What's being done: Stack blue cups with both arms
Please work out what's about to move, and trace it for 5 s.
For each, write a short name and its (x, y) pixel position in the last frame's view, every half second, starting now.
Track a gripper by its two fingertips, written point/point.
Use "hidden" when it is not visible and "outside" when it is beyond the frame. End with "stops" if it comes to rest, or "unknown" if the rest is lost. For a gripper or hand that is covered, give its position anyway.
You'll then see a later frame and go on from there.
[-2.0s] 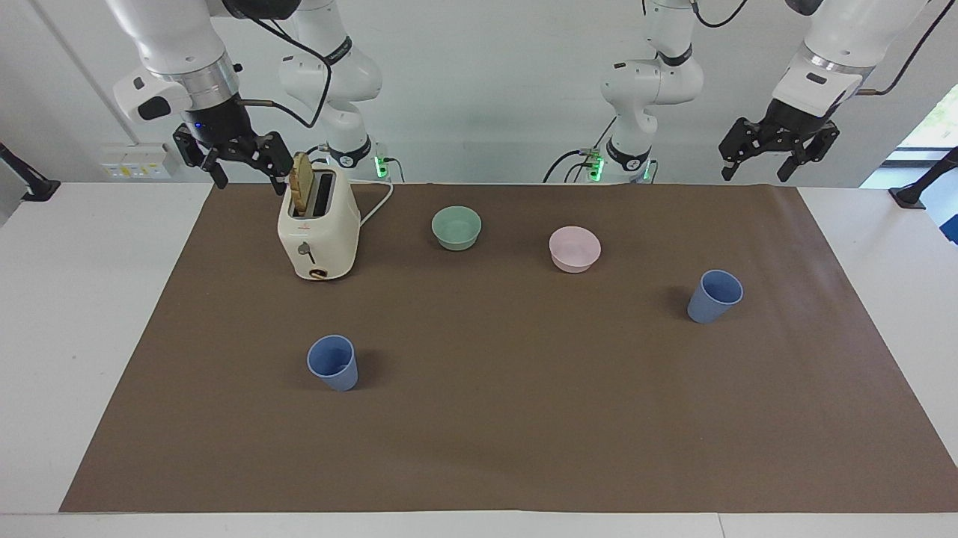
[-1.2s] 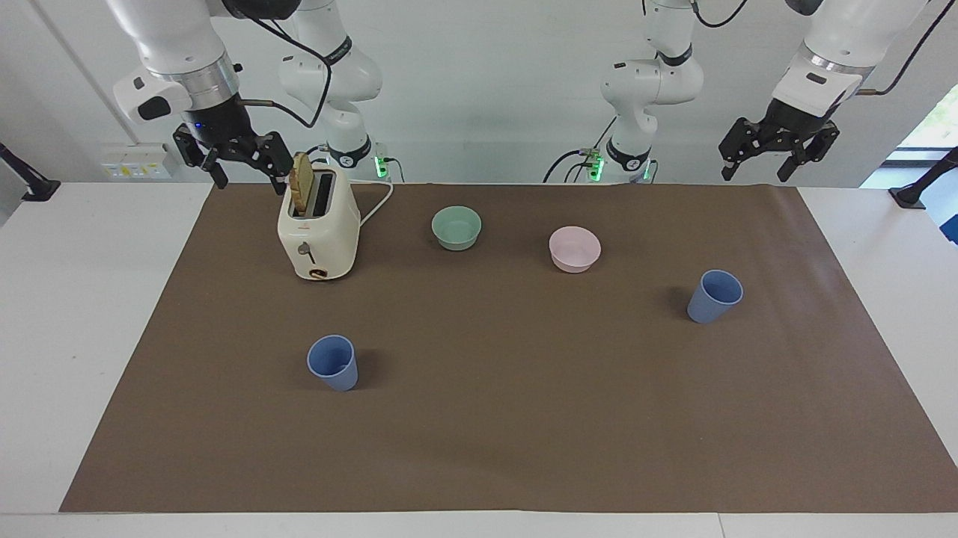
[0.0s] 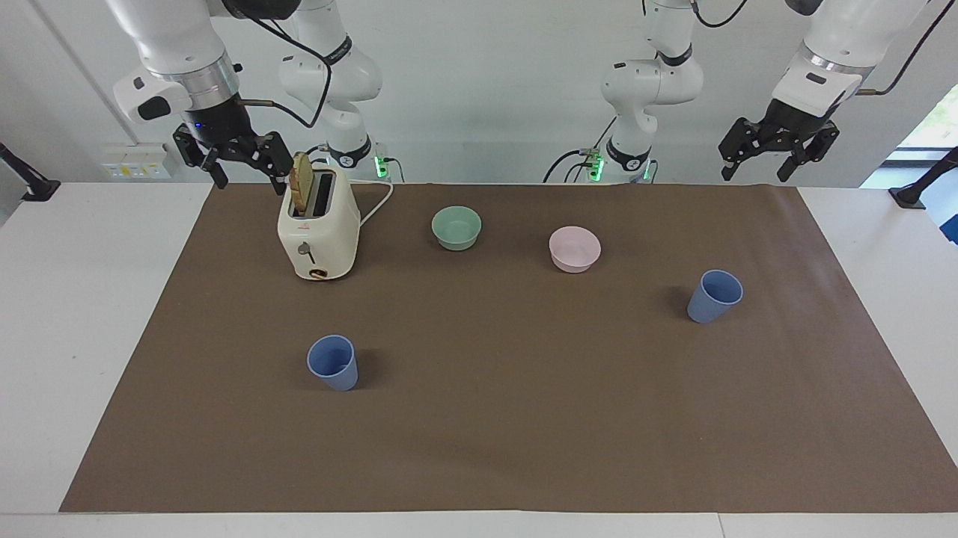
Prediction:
robot's left gripper: (730, 177)/(781, 177) (729, 177)/(781, 178) (729, 177)/(780, 178) (725, 182)/(776, 182) (723, 207)/(771, 206) (747, 242)/(789, 236) (732, 276)/(766, 263) (723, 284)/(754, 271) (719, 287)/(739, 278) (727, 288)/(728, 287) (729, 279)/(730, 278)

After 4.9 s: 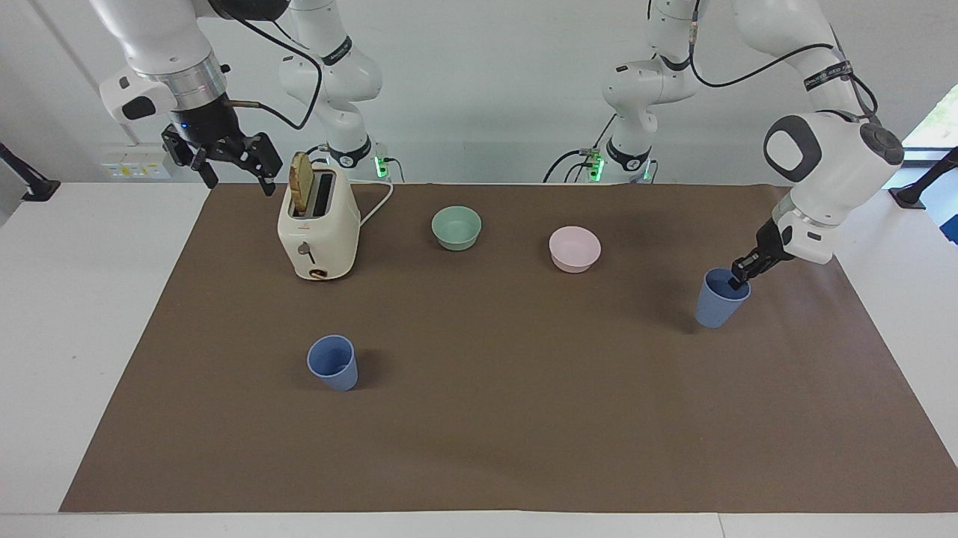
blue cup: (721, 297) (691, 289) (576, 280) (522, 299) (511, 305) stops
robot's left gripper: (734, 281)/(735, 280) (654, 272)/(655, 271) (583, 269)/(585, 268) (534, 291)/(536, 290) (524, 296)/(526, 296) (522, 298)/(523, 297) (521, 298)/(525, 297) (516, 300)/(531, 296) (531, 296)/(569, 285) (627, 262)/(669, 255) (702, 242)/(747, 241)
robot's right gripper: (216, 185)/(269, 192) (216, 185)/(269, 192) (216, 185)/(270, 192) (216, 185)/(269, 192) (215, 185)/(268, 192) (213, 187)/(267, 194) (214, 208)/(268, 215) (211, 266)/(265, 271) (243, 331)/(295, 334) (271, 361)/(319, 363) (298, 365)/(327, 366)

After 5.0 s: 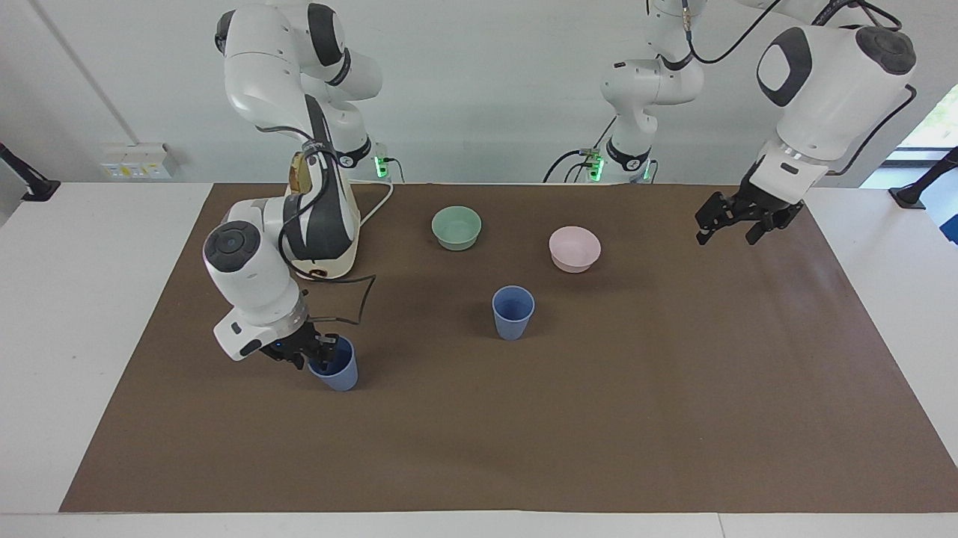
blue cup: (334, 362) (334, 362) (331, 363) (367, 307) (427, 264) (488, 258) (512, 279) (518, 287) (517, 289) (515, 299) (513, 306)
robot's left gripper: (702, 242)/(748, 241) (730, 197)/(780, 197) (735, 177)/(786, 177) stops
robot's right gripper: (298, 365)/(327, 366) (313, 365)/(316, 365) (306, 344)/(309, 345) (358, 279)/(361, 279) (429, 247)/(432, 247) (475, 261)/(478, 261) (495, 279)/(498, 279) (497, 286)/(500, 286) (495, 288)/(498, 288) (484, 289)/(510, 287) (445, 255)/(496, 252)

